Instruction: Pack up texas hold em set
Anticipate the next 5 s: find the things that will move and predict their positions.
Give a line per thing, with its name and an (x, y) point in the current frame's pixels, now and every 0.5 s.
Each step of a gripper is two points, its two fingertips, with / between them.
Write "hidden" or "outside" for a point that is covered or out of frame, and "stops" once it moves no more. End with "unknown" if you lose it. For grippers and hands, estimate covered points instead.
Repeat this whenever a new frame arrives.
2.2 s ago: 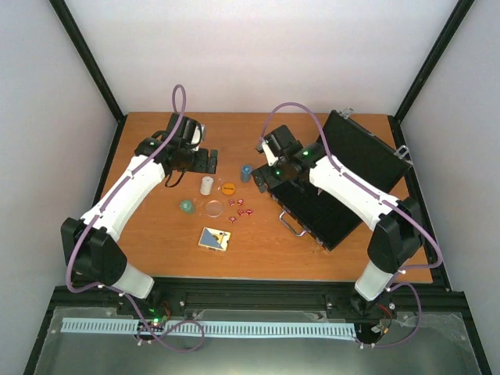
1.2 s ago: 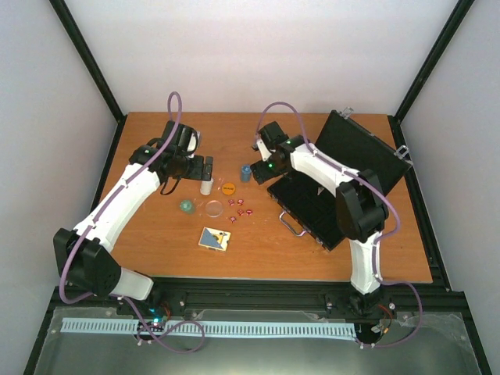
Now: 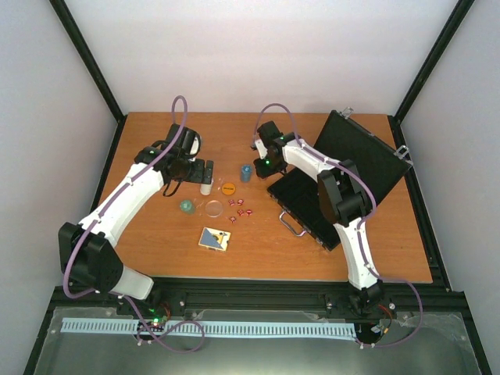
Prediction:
red chip stack: (263, 173) hidden hidden hidden hidden hidden (303, 171) (303, 170) (301, 174) (298, 181) (297, 179)
robot's right gripper: (259, 174)/(267, 171) (273, 162)/(282, 157) (300, 173)/(310, 168) (301, 171)/(310, 166) (293, 175)/(309, 166) (285, 160)/(306, 153) (292, 168)/(309, 164) (296, 166)/(306, 164) (296, 159)/(307, 161) (296, 168)/(307, 176) (292, 160)/(308, 175)

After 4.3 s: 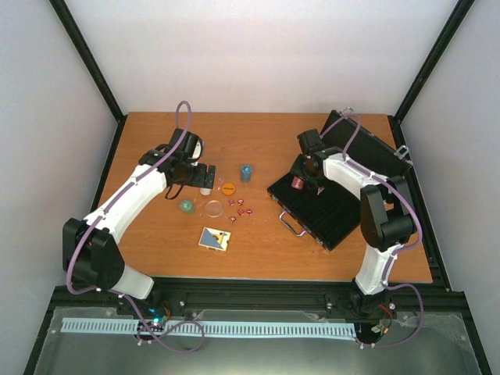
blue chip stack: (246, 173) (246, 173) (246, 173) (246, 174) (247, 174) (248, 174) (282, 159) (292, 178) (296, 187) (300, 188) (302, 187)
robot's right gripper: (297, 171)/(306, 177) (292, 161)/(308, 176) (275, 154)/(296, 162) (236, 166)/(257, 163) (239, 174)/(255, 172) (244, 177)/(253, 176) (276, 156)/(286, 157) (287, 178)/(297, 181) (291, 187)/(300, 190) (293, 189)/(312, 194) (292, 184)/(310, 187)

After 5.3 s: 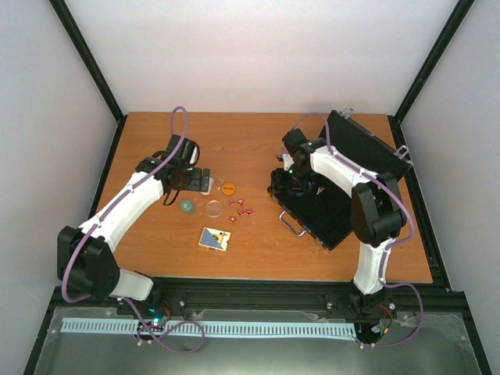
blue chip stack: (302, 187) (307, 184) (311, 180) (309, 180) (307, 180) (303, 178) (299, 177) hidden hidden (299, 177) (299, 177)
robot's left gripper: (177, 178)/(206, 181) (177, 178)/(206, 181) (177, 178)/(206, 181) (177, 178)/(206, 181) (176, 179)/(205, 183) (176, 180)/(205, 183) (172, 178)/(201, 180) (151, 176)/(181, 171) (154, 178)/(183, 173) stops
robot's right gripper: (272, 191)/(290, 192) (280, 192)/(298, 190) (283, 187)/(301, 183) (270, 194)/(288, 190) (268, 193)/(285, 189) (257, 186)/(274, 182) (245, 177)/(263, 172) (228, 176)/(245, 171) (227, 185)/(244, 178) (223, 193)/(240, 185) (224, 195)/(241, 187)

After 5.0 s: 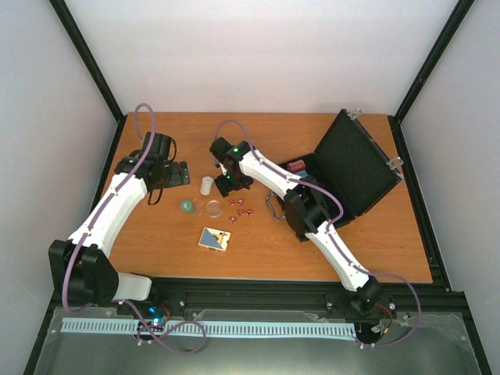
orange blind button: (228, 188) (228, 188) (228, 188) (228, 188) (228, 188) hidden (297, 176) (307, 182) (316, 188) (321, 192) (320, 194)
robot's right gripper: (224, 195)/(241, 187) (223, 194)/(238, 186) (222, 193)/(237, 185) (223, 192)/(234, 186) (228, 189)/(239, 182) (246, 172)/(259, 167) (296, 178)/(309, 174) (313, 194)/(327, 192) (317, 191)/(330, 189) (314, 191)/(329, 190) (309, 190)/(330, 189)

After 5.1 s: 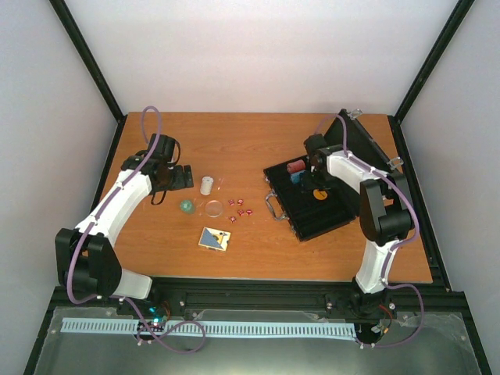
robot's right gripper: (306, 190)/(329, 188) (247, 184)/(273, 175) (236, 201)/(253, 192) (237, 206)/(250, 198) (239, 203)/(244, 199) (244, 197)/(246, 195) (286, 176)/(289, 175) (299, 185)/(302, 184) (303, 188)/(306, 187) (302, 187)/(307, 186) (301, 186)/(312, 182)

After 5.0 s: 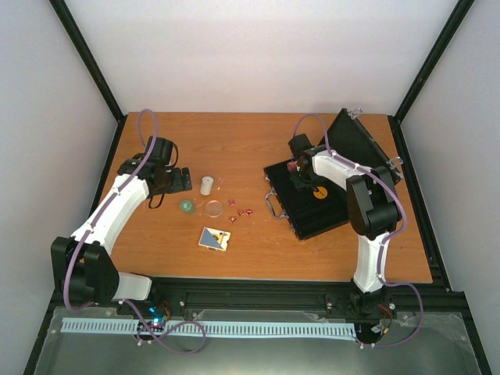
robot's right gripper: (301, 186)/(312, 183) (296, 183)/(308, 180) (293, 188)/(305, 185) (288, 190)/(300, 188) (290, 183)/(302, 180) (287, 188)/(299, 186) (288, 192)/(299, 190) (275, 180)/(289, 176) (237, 200)/(249, 193) (228, 204)/(239, 197) (228, 206)/(236, 201)

